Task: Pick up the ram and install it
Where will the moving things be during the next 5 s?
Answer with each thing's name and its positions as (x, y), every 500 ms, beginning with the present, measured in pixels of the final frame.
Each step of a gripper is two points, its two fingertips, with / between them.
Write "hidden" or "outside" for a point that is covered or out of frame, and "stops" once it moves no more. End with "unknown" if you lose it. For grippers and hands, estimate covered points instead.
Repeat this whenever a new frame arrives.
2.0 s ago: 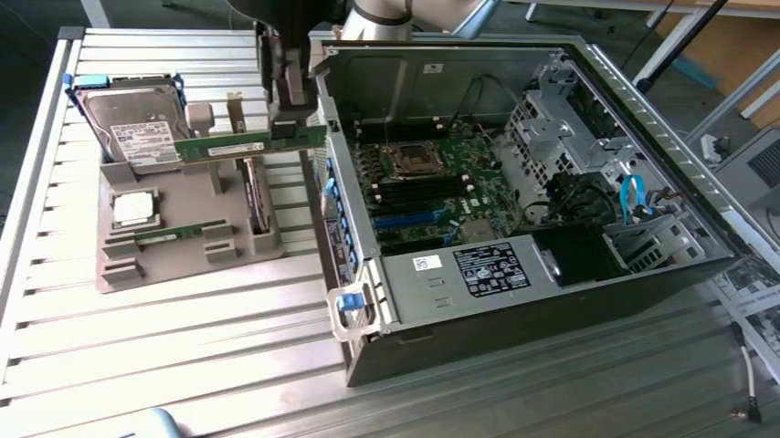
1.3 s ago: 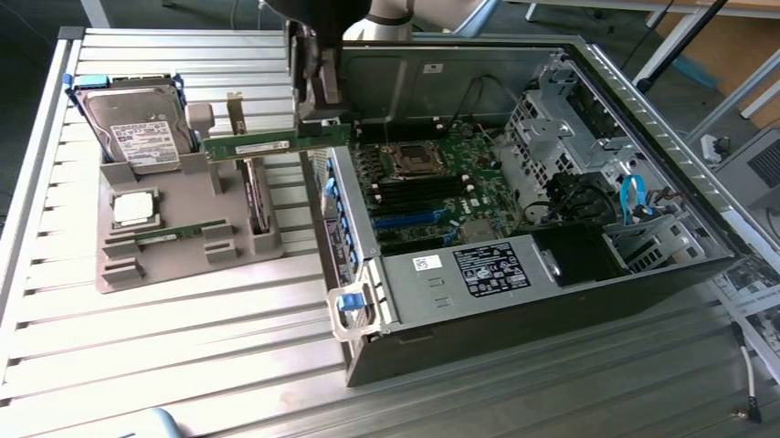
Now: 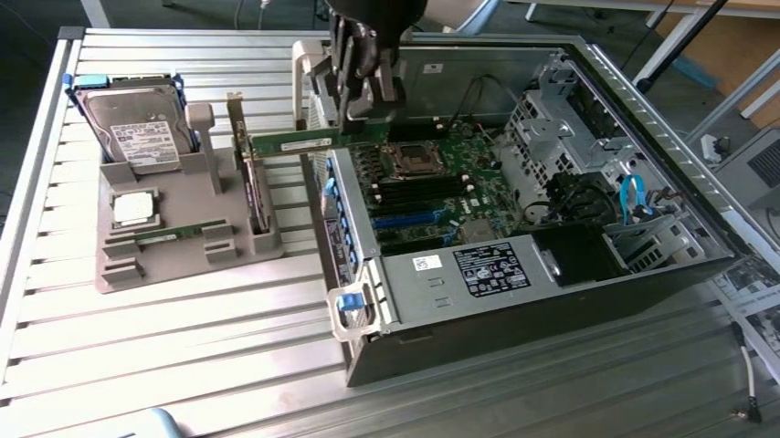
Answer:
green RAM stick: (322, 140) (339, 139) (354, 138) (368, 137) (389, 137) (406, 136) (418, 135) (436, 135) (452, 135) (462, 135) (464, 135)
black robot gripper: (352, 134)/(352, 128) (369, 133)/(369, 127) (384, 132)/(384, 126) (397, 131)/(397, 125) (418, 131)/(418, 125) (435, 131)/(435, 125) (447, 130)/(447, 124) (465, 130)/(465, 124) (481, 130)/(481, 124) (492, 130)/(492, 124) (493, 130)/(493, 124)

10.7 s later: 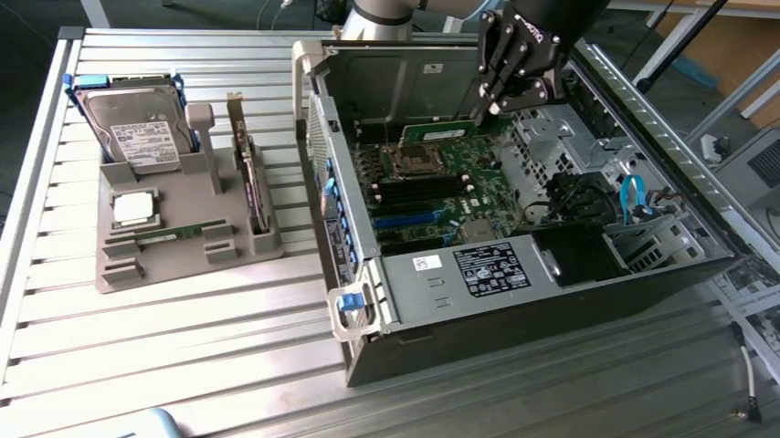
green RAM stick: (457, 130) (455, 127) (452, 122) (448, 116) (445, 110) (441, 104) stops
black robot gripper: (486, 125)/(486, 119) (483, 122)/(483, 116) (480, 116)/(480, 111) (475, 109)/(475, 105) (472, 104)/(472, 99) (468, 98)/(468, 93) stops

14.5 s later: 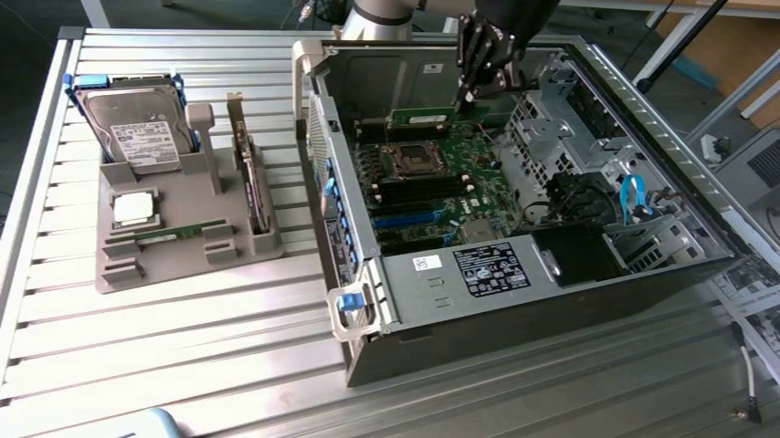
green RAM stick: (439, 118) (438, 119) (437, 122) (436, 125) (435, 128) (434, 132) (432, 138) (430, 142) (429, 146) (428, 150) (426, 154)
black robot gripper: (464, 112)/(464, 107) (463, 114)/(463, 109) (461, 117)/(461, 112) (460, 120)/(460, 115) (458, 123)/(458, 118) (456, 128)/(456, 123) (454, 133)/(454, 128) (452, 137)/(452, 133) (451, 142)/(451, 137) (449, 146)/(449, 141) (447, 150)/(447, 145)

